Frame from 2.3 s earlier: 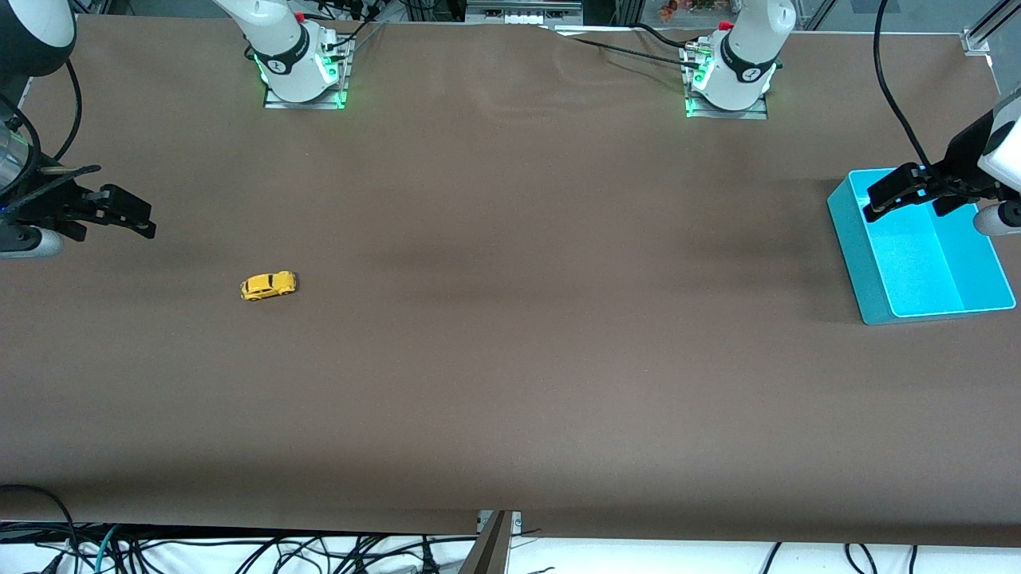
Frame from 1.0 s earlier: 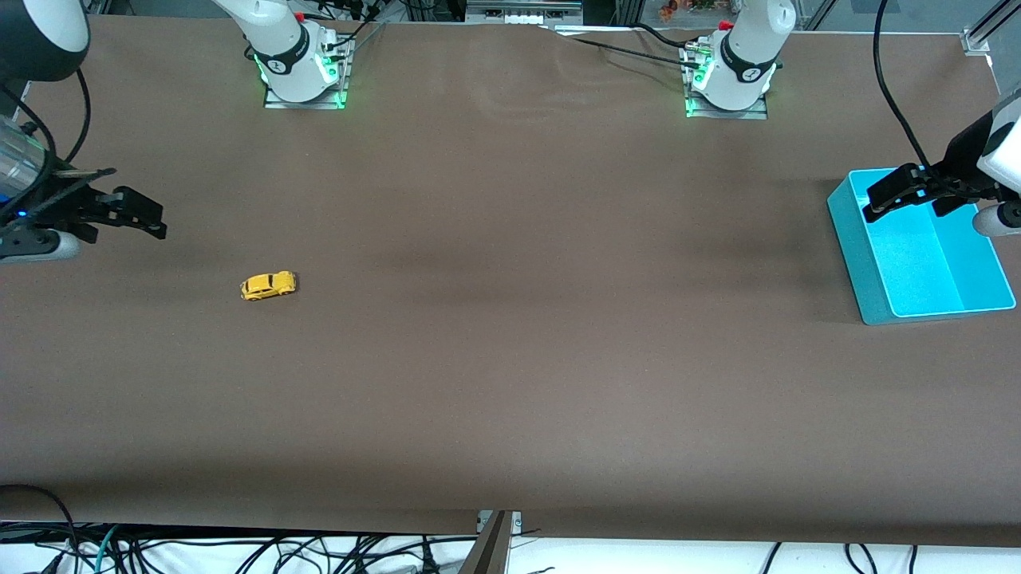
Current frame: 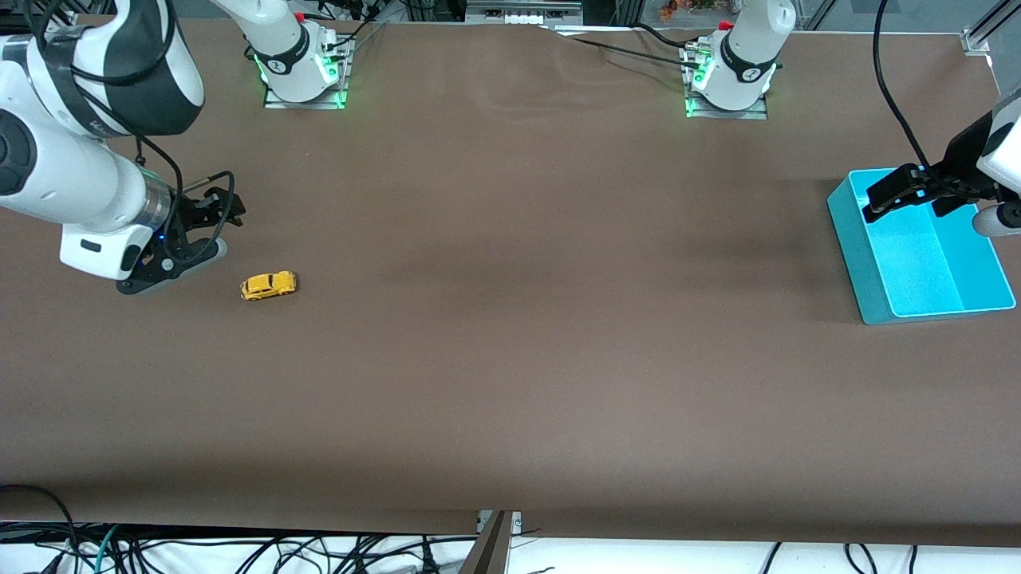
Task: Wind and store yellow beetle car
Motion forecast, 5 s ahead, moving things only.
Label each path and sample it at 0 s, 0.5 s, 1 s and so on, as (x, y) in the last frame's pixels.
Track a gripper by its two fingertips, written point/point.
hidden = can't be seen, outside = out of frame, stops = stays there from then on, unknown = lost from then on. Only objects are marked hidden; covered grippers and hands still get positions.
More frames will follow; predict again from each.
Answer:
yellow toy beetle car: (270, 285) (270, 285) (270, 285) (270, 285) (270, 285) (270, 285) (270, 285) (269, 285) (259, 287) (232, 290) (200, 291)
robot's right gripper: (180, 246)/(233, 221) (178, 276)/(217, 235) (209, 290)/(235, 248) (218, 279)/(235, 239) (237, 287)/(244, 249) (257, 298)/(258, 262) (267, 295)/(267, 271) (267, 293)/(268, 276) (263, 294)/(266, 277) (230, 296)/(233, 280) (193, 298)/(197, 282)

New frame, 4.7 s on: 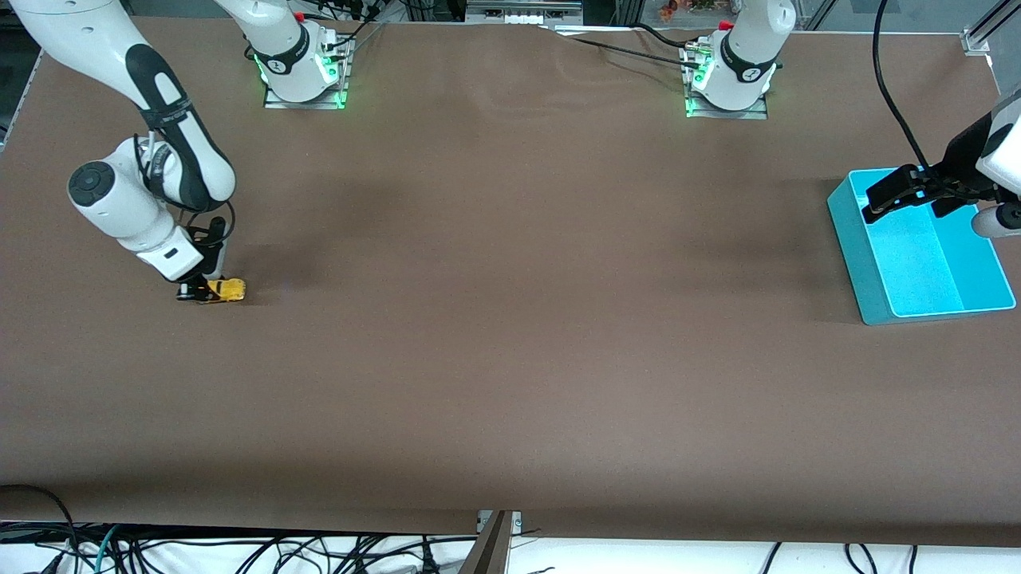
yellow toy beetle car: (219, 290) (192, 292) (243, 289) (412, 283) (631, 276) (785, 271) (820, 271) stops
robot's left gripper: (868, 217)/(932, 210) (868, 217)/(932, 210) (868, 217)/(932, 210) (868, 217)/(932, 210) (868, 217)/(932, 210) (861, 217)/(925, 211) (847, 222)/(909, 218) (857, 237)/(917, 227) (868, 242)/(917, 214) (841, 267)/(873, 228) (844, 280)/(860, 239)
robot's right gripper: (215, 297)/(218, 281) (187, 299)/(191, 282) (196, 315)/(202, 278) (166, 332)/(173, 290) (135, 337)/(154, 291) (124, 329)/(165, 286) (130, 306)/(182, 283) (134, 289)/(190, 273) (78, 277)/(143, 262) (64, 242)/(130, 229) (68, 231)/(135, 220)

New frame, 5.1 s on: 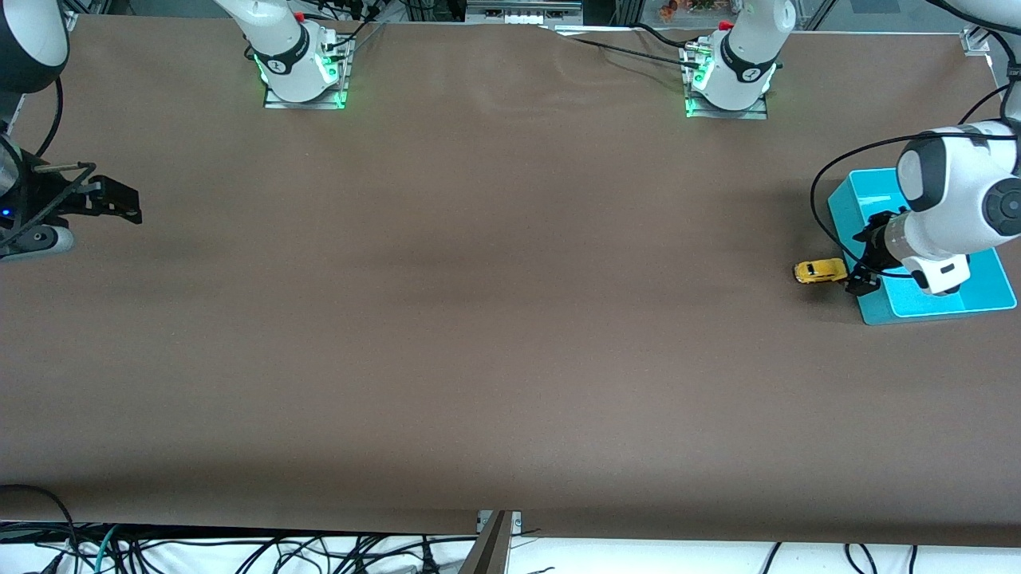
yellow toy beetle car: (820, 271) (820, 271) (820, 271) (821, 271) (832, 272) (860, 261) (919, 226) (906, 220) (890, 214) (881, 210) (881, 210)
robot's left gripper: (843, 281)/(855, 240) (827, 291)/(827, 252) (820, 288)/(818, 250) (817, 282)/(815, 257) (832, 284)/(831, 264) (860, 272)/(858, 249) (932, 234)/(932, 211) (914, 230)/(910, 211) (888, 222)/(884, 203) (878, 223)/(875, 201) (903, 229)/(898, 190)

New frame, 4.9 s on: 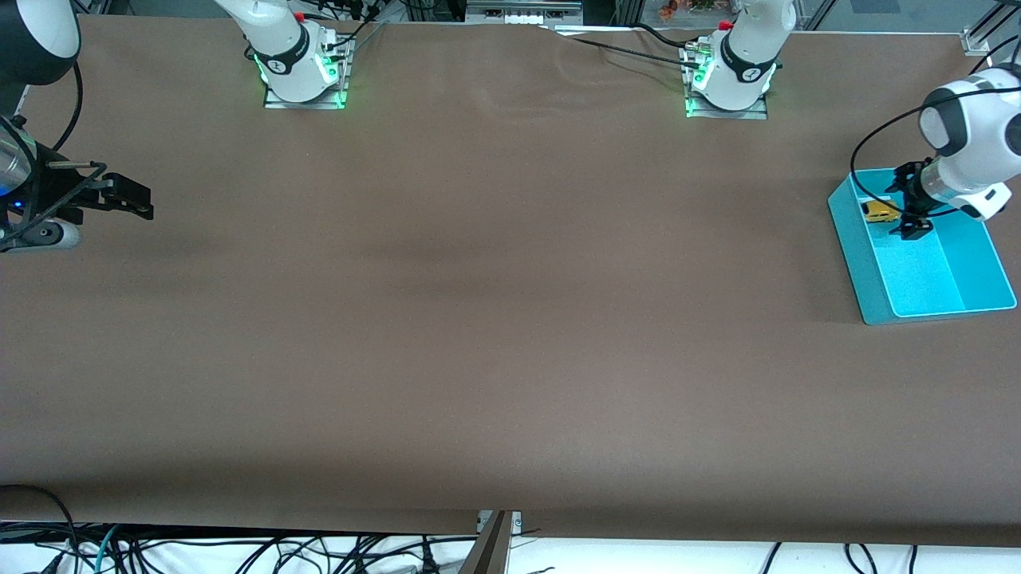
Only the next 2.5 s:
robot's left gripper: (894, 231)/(888, 193) (944, 222)/(944, 176) (928, 258)/(931, 207) (844, 254)/(876, 211) (856, 212)/(912, 187) (874, 189)/(939, 174)

